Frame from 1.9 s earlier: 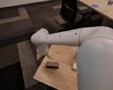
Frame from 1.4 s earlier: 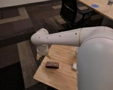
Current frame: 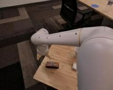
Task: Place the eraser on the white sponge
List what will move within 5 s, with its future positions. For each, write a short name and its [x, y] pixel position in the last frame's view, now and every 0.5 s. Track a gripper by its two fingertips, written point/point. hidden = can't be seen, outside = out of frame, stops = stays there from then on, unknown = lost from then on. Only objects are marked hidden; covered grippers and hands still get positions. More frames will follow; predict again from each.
robot's right gripper: [40, 59]/[51, 58] [40, 59]/[51, 58] [40, 59]/[51, 58] [40, 59]/[51, 58] [40, 59]/[51, 58] [40, 59]/[51, 58] [40, 59]/[51, 56] [45, 63]/[54, 56] [48, 65]/[53, 56] [49, 66]/[53, 56] [48, 66]/[51, 56]

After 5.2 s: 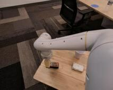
black eraser with red label: [52, 65] [52, 65] [52, 65] [52, 65] [52, 65] [52, 65] [54, 64] [57, 61] [67, 60] [74, 62] [77, 65]
robot's right gripper: [48, 66]/[51, 56] [50, 66]/[52, 56] [51, 67]/[52, 57] [50, 67]/[50, 58] [51, 68]/[50, 58] [51, 68]/[50, 59] [51, 62]/[51, 61] [57, 59]/[57, 59] [67, 59]/[67, 58] [73, 60]/[73, 59] [76, 64]/[76, 63]

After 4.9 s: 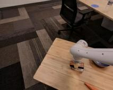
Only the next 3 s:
black eraser with red label: [77, 65] [77, 66] [79, 67] stops
robot's right gripper: [76, 64]/[76, 63] [76, 64]/[76, 63] [78, 65]/[78, 64] [77, 65]/[77, 64] [77, 67]/[78, 63] [77, 67]/[78, 63] [77, 70]/[78, 60]

